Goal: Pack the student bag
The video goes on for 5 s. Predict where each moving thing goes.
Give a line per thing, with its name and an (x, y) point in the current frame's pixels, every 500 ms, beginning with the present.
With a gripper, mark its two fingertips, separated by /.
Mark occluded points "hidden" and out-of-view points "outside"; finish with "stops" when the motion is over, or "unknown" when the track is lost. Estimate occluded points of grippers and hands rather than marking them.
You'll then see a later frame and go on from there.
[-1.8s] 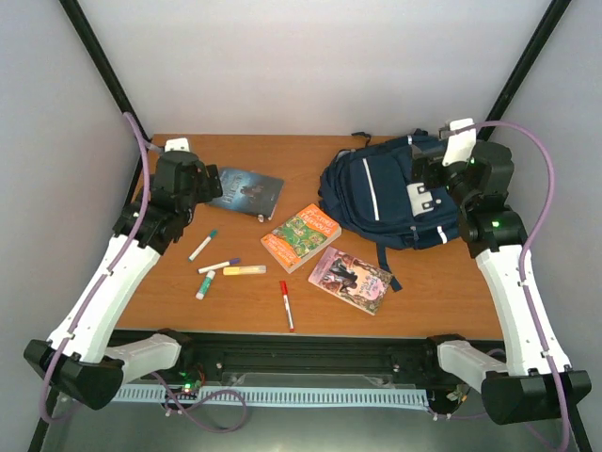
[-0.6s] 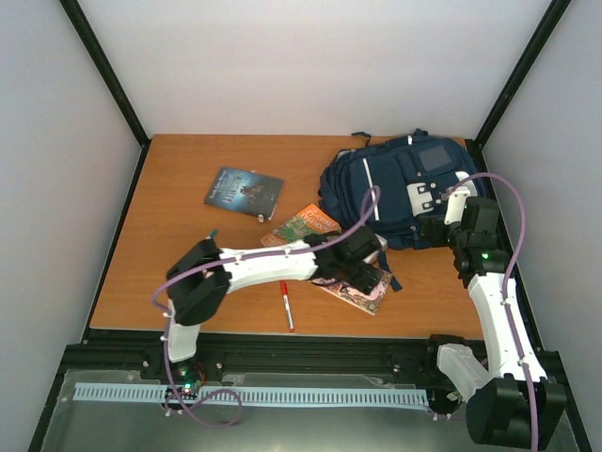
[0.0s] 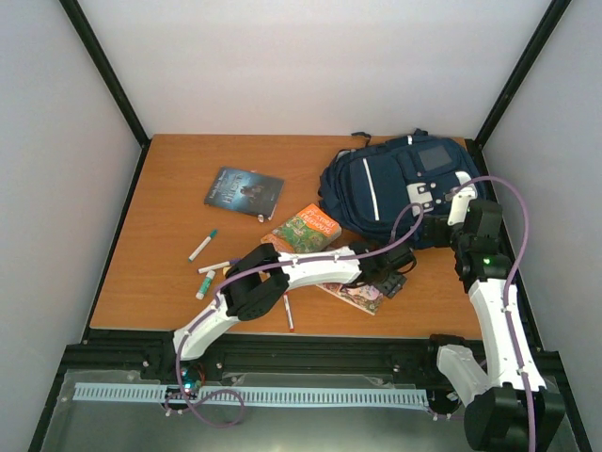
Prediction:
pink book: (350, 281) (341, 281) (319, 282) (305, 282) stops
orange and green book: (301, 237) (298, 235) (291, 232) stops
left gripper: (384, 287)/(387, 284) (370, 294)/(373, 291) (345, 301)/(348, 298) (328, 306)/(330, 303) (339, 278)/(342, 274) (297, 265)/(300, 262) (267, 247)/(270, 243) (252, 227)/(253, 221) (261, 224)/(261, 218) (263, 224)/(263, 218) (268, 227)/(268, 221)
right gripper: (423, 234)/(423, 229) (421, 234)/(421, 228) (420, 234)/(420, 228) (418, 234)/(418, 228) (407, 236)/(407, 231) (407, 231)/(406, 225) (395, 231)/(393, 226) (367, 229)/(364, 225) (355, 227)/(352, 224) (356, 230)/(353, 227) (375, 252)/(372, 249)

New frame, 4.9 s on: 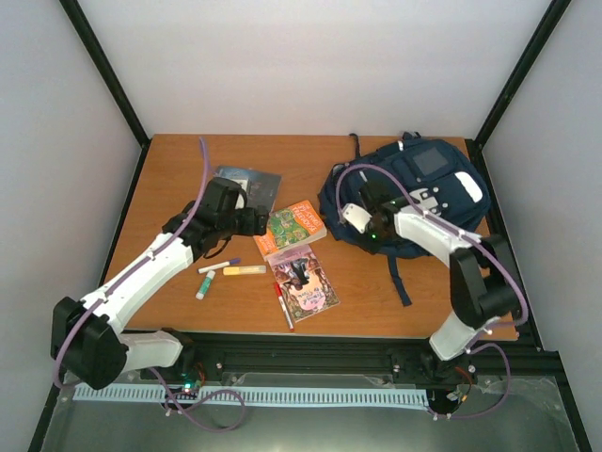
navy backpack: (404, 198) (412, 215) (414, 221) (414, 221) (413, 228) (412, 236) (408, 233) stops
left gripper: (266, 227)/(266, 221) (279, 228)/(280, 222) (310, 223)/(311, 218) (338, 212)/(340, 206) (352, 235)/(354, 230) (362, 269)/(365, 265) (370, 278)/(373, 274) (368, 279)/(371, 275) (340, 284)/(343, 280) (310, 286)/(312, 281) (301, 284)/(303, 279)
right gripper: (370, 248)/(367, 245) (408, 279)/(405, 276) (427, 282)/(424, 278) (459, 250)/(458, 246) (465, 236)/(465, 232) (463, 229)/(463, 225) (459, 218)/(459, 214) (465, 212)/(465, 208) (439, 221)/(438, 216) (381, 251)/(379, 247) (350, 273)/(348, 270)

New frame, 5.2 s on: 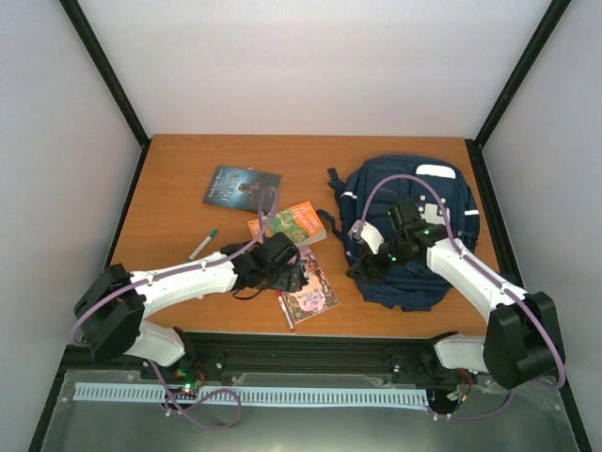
pink book: (303, 282) (303, 282) (303, 282) (303, 282) (302, 282) (306, 282) (312, 282) (313, 281) (315, 281) (322, 280) (327, 277)
left gripper: (301, 283)/(303, 278) (299, 276)/(300, 270) (301, 278)/(302, 273) (301, 282)/(302, 277) (298, 281)/(300, 277) (303, 278)/(305, 275) (307, 274)/(309, 270) (307, 273)/(309, 269) (310, 279)/(312, 274) stops
right gripper: (348, 276)/(346, 272) (348, 264)/(346, 260) (340, 259)/(338, 255) (334, 260)/(332, 257) (333, 263)/(331, 260) (333, 264)/(332, 261) (339, 251)/(337, 247) (343, 239)/(340, 235) (334, 257)/(330, 252) (329, 270)/(324, 263) (332, 275)/(329, 269)

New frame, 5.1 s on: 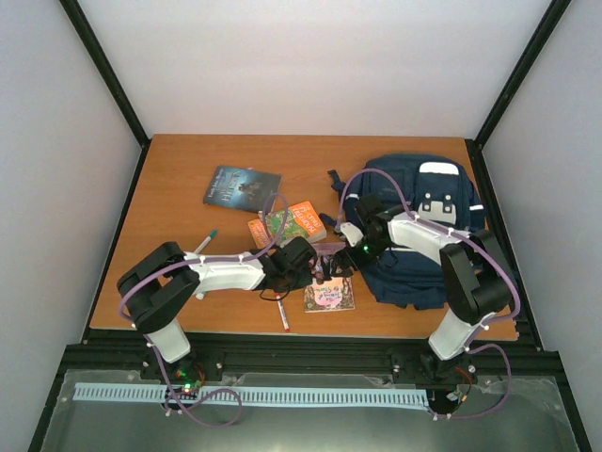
pink book: (327, 277) (327, 277) (329, 270) (332, 263) (334, 256) (347, 241) (344, 250) (344, 244) (343, 237) (346, 228) (370, 203)
left gripper: (308, 281)/(309, 276) (308, 281)/(309, 276) (302, 283)/(304, 278) (296, 286)/(298, 281) (291, 288)/(293, 283) (314, 270)/(314, 266) (331, 274)/(331, 270) (334, 266)/(334, 262) (336, 257)/(336, 253) (339, 248)/(339, 245) (348, 241)/(348, 237)
right gripper: (333, 276)/(330, 270) (334, 274)/(331, 270) (337, 267)/(335, 263) (339, 260)/(338, 257) (342, 253)/(341, 250) (359, 241)/(359, 238) (358, 250)/(358, 247) (358, 252)/(358, 250) (358, 254)/(358, 252) (361, 252)/(361, 249) (379, 221)/(379, 218)

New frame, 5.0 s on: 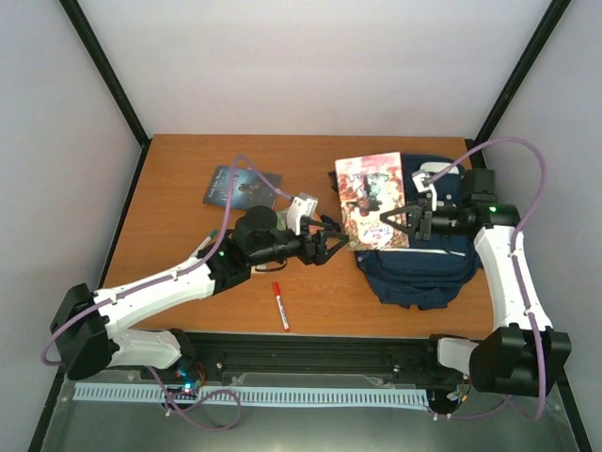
navy backpack: (416, 230) (416, 230) (416, 230) (416, 230) (412, 230) (394, 229) (387, 230) stops
pink book: (372, 202) (430, 201) (455, 220) (460, 232) (459, 238) (460, 247) (464, 246) (478, 229) (486, 238) (494, 246) (493, 247)
left gripper: (349, 240)/(349, 236) (359, 230)/(360, 225) (359, 228)/(360, 222) (356, 226)/(358, 221) (354, 227)/(356, 222) (337, 225)/(339, 221) (340, 231)/(342, 227) (381, 262)/(385, 257) (395, 276)/(401, 271) (409, 290)/(417, 286) (411, 289)/(415, 287)
right gripper: (380, 218)/(380, 216) (432, 217)/(432, 214) (457, 235)/(457, 232) (463, 247)/(463, 244) (462, 253)/(462, 250) (463, 261)/(463, 258) (467, 260)/(467, 257) (481, 244)/(481, 241) (488, 253)/(488, 250) (495, 261)/(495, 258) (494, 262)/(494, 259)

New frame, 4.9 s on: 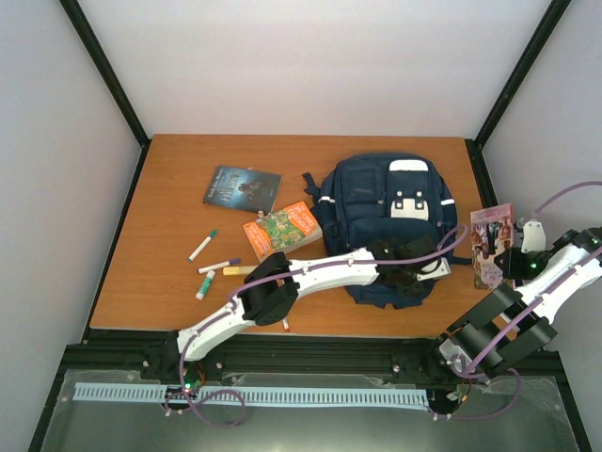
navy backpack: (387, 229) (386, 226) (382, 222) (377, 218) (366, 206) (358, 197) (354, 190) (358, 193) (367, 206) (370, 213) (370, 217)
pink book: (493, 247) (491, 248) (484, 241) (477, 231) (450, 210) (430, 212) (415, 220) (394, 229) (383, 230) (381, 231) (378, 237)
left gripper: (411, 290)/(415, 287) (412, 285)/(415, 283) (410, 260)/(413, 257) (408, 229)/(411, 227) (396, 213)/(399, 210) (390, 199)/(393, 196) (388, 191)/(391, 188) (390, 194)/(392, 191) (395, 211)/(398, 208) (393, 223)/(396, 220) (380, 229)/(383, 226)
right gripper: (494, 262)/(494, 259) (491, 263)/(491, 261) (485, 255)/(485, 252) (477, 243)/(477, 240) (452, 223)/(452, 220) (434, 224)/(434, 221) (418, 230)/(418, 227) (400, 235)/(400, 232) (389, 237)/(389, 234) (387, 238)/(387, 235) (394, 242)/(393, 236)

